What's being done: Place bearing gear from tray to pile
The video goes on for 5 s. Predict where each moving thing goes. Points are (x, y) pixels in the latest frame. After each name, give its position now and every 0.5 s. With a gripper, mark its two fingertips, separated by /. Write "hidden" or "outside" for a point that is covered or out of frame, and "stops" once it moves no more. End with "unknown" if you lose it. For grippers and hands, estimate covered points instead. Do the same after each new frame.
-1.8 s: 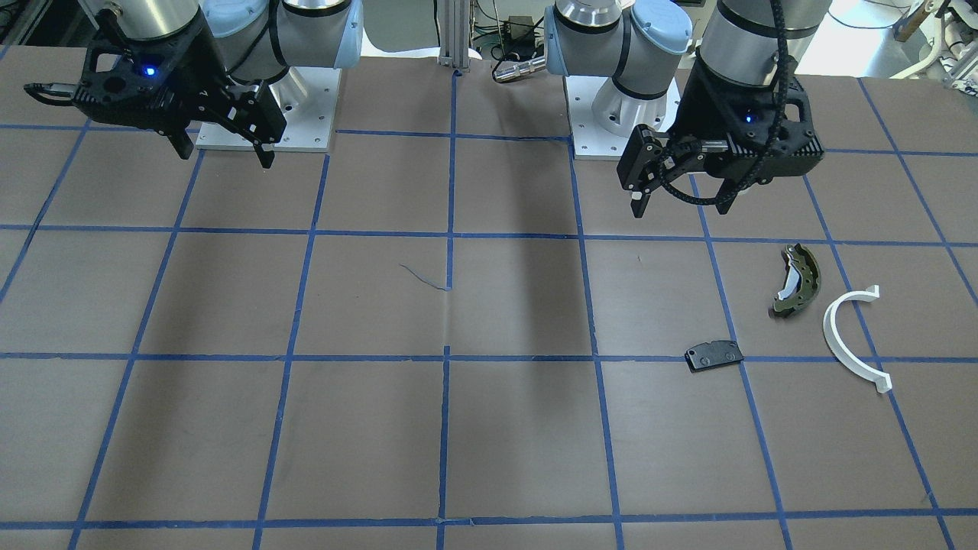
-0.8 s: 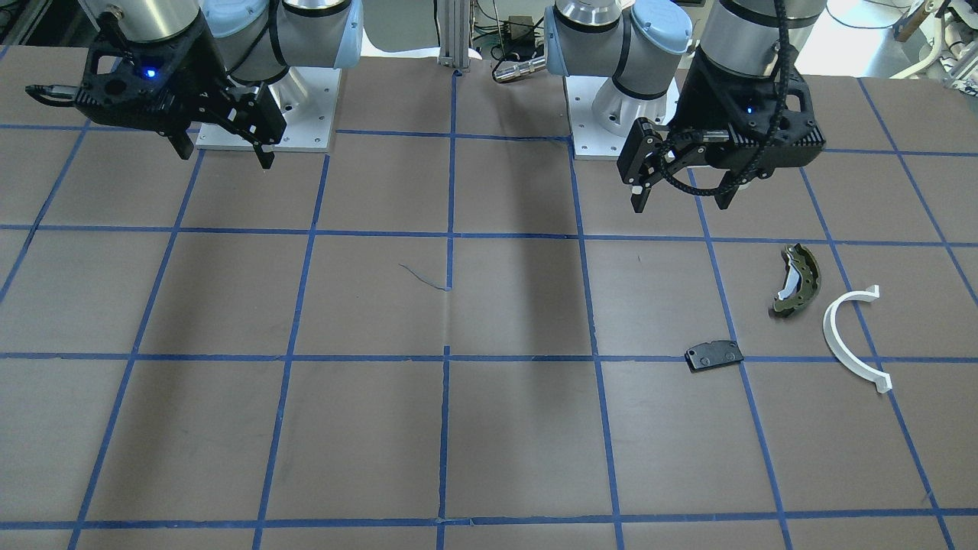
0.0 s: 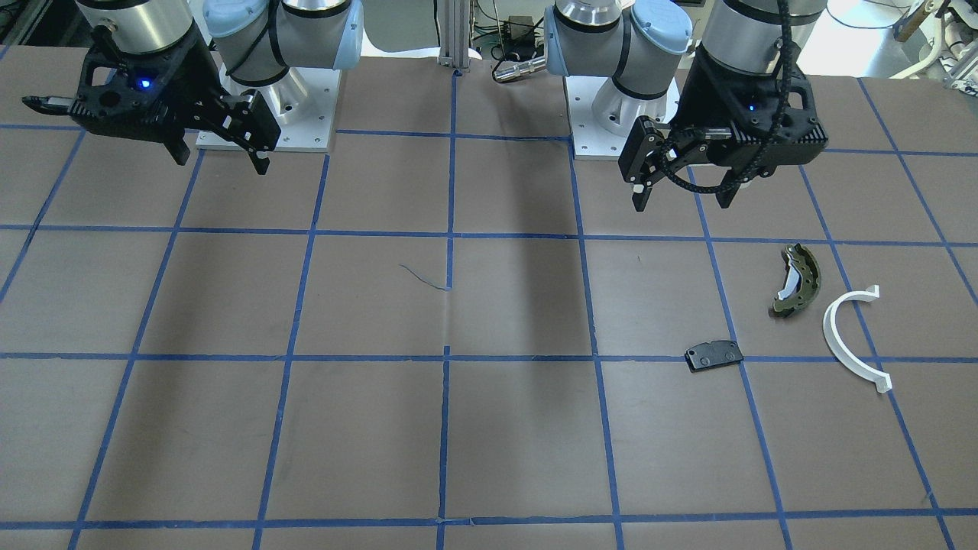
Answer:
robot's right gripper: (261, 170)/(187, 160) (188, 185)/(117, 171) (68, 199)/outside outside outside outside outside outside outside outside outside

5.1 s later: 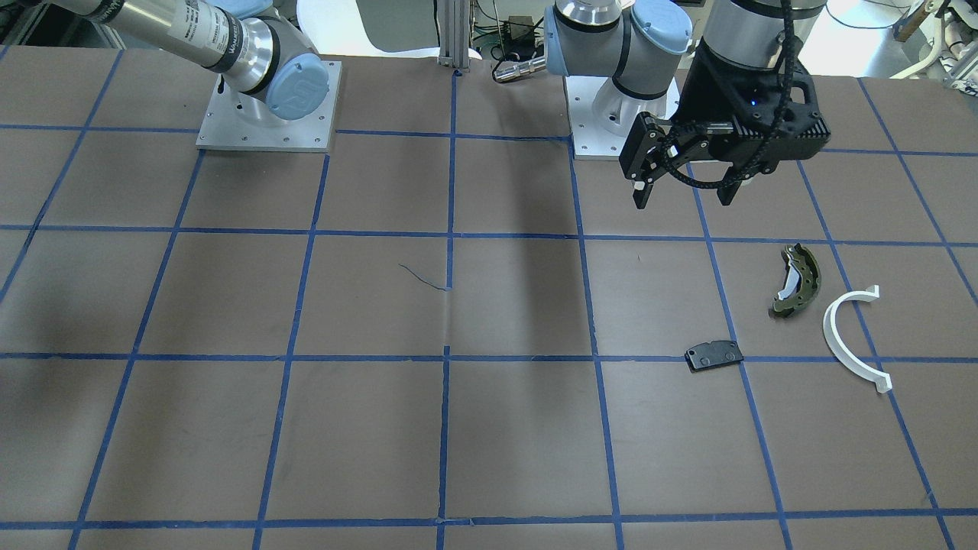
robot's left gripper: (718, 201)/(641, 204) (718, 201)/(641, 204) (719, 200)/(641, 203) (717, 201)/(640, 204) (715, 202)/(638, 205) (715, 209)/(639, 212) (707, 222)/(635, 227) (686, 252)/(620, 257) (678, 306)/(617, 311) (625, 319)/(572, 325) (539, 323)/(486, 332)
robot's right gripper: outside outside outside (118, 336)/(101, 332) (300, 352)/(285, 345) (426, 354)/(413, 348) (476, 334)/(463, 330) (497, 320)/(482, 317) (481, 333)/(429, 323) (322, 340)/(259, 332) (149, 320)/(79, 317)

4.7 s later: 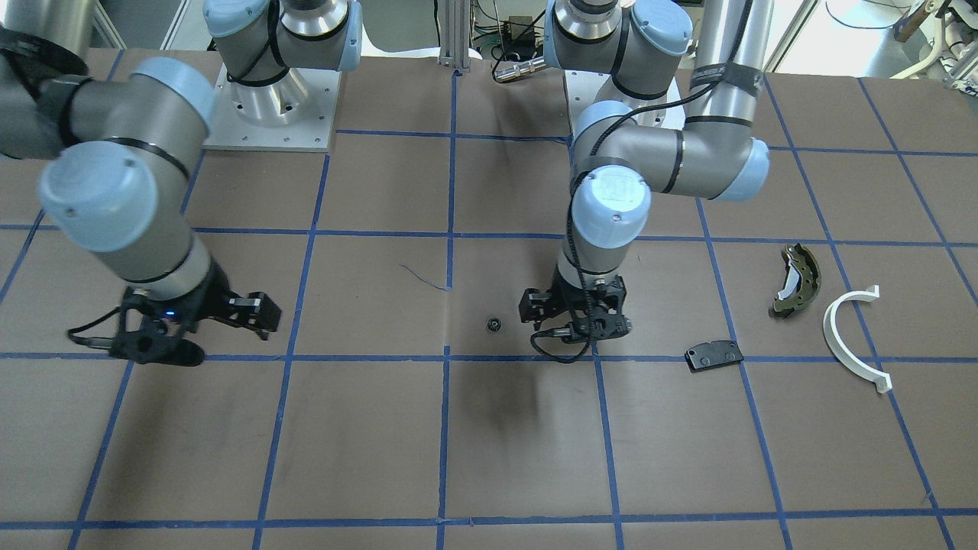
small black bearing gear: (494, 324) hidden hidden hidden hidden hidden hidden hidden hidden (703, 306) (703, 306)
robot's left gripper: (595, 319)/(542, 326) (526, 324)/(474, 332) (518, 322)/(468, 329) (508, 327)/(477, 331) (505, 335)/(491, 337) (575, 346)/(561, 348) (668, 318)/(654, 318) (715, 306)/(701, 305) (728, 304)/(692, 302) (729, 305)/(674, 304) (699, 278)/(638, 277)
robot's right gripper: (269, 335)/(204, 328) (100, 308)/(27, 308) outside outside outside outside outside outside outside outside outside

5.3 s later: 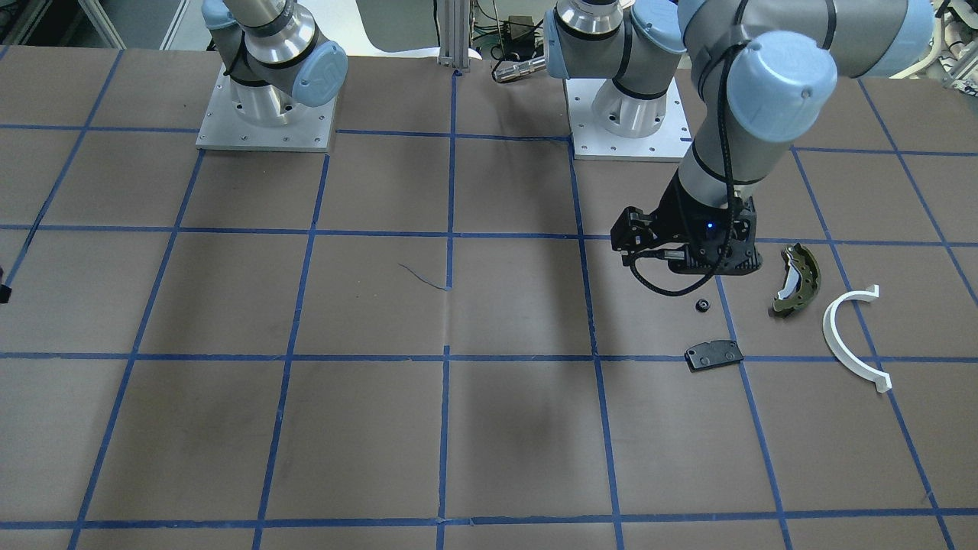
robot's left gripper: (689, 246)/(622, 244) (693, 202)/(620, 197) (701, 184)/(626, 179) (702, 176)/(627, 170) (702, 174)/(627, 169) (694, 186)/(621, 181) (637, 266)/(578, 264) (558, 287)/(505, 288) (519, 297)/(467, 298) (510, 300)/(461, 302) (496, 303)/(472, 304)
robot's right gripper: (58, 307)/(42, 307) (241, 318)/(227, 316) (383, 319)/(370, 315) (463, 304)/(451, 301) (490, 297)/(476, 293) (484, 318)/(440, 305) (371, 317)/(314, 304) (272, 238)/(209, 226) (254, 185)/(186, 172) (268, 182)/(196, 172) (265, 180)/(193, 170)

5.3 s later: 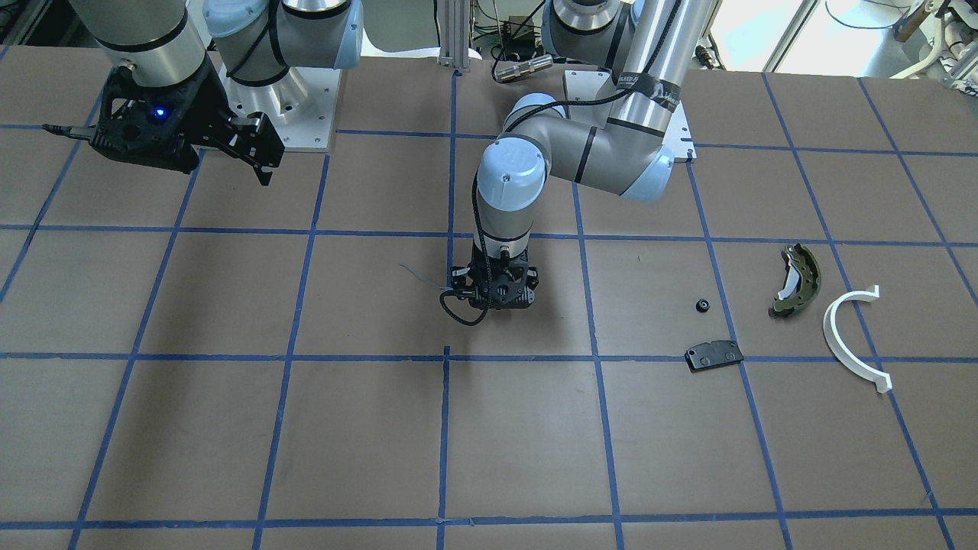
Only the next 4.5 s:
robot's left gripper: (498, 308)/(481, 308) (586, 330)/(569, 329) (706, 321)/(689, 320) (736, 311)/(718, 309) (758, 306)/(712, 302) (762, 268)/(699, 259) (701, 197)/(629, 193) (697, 204)/(619, 200) (690, 195)/(612, 189) (689, 170)/(613, 163)

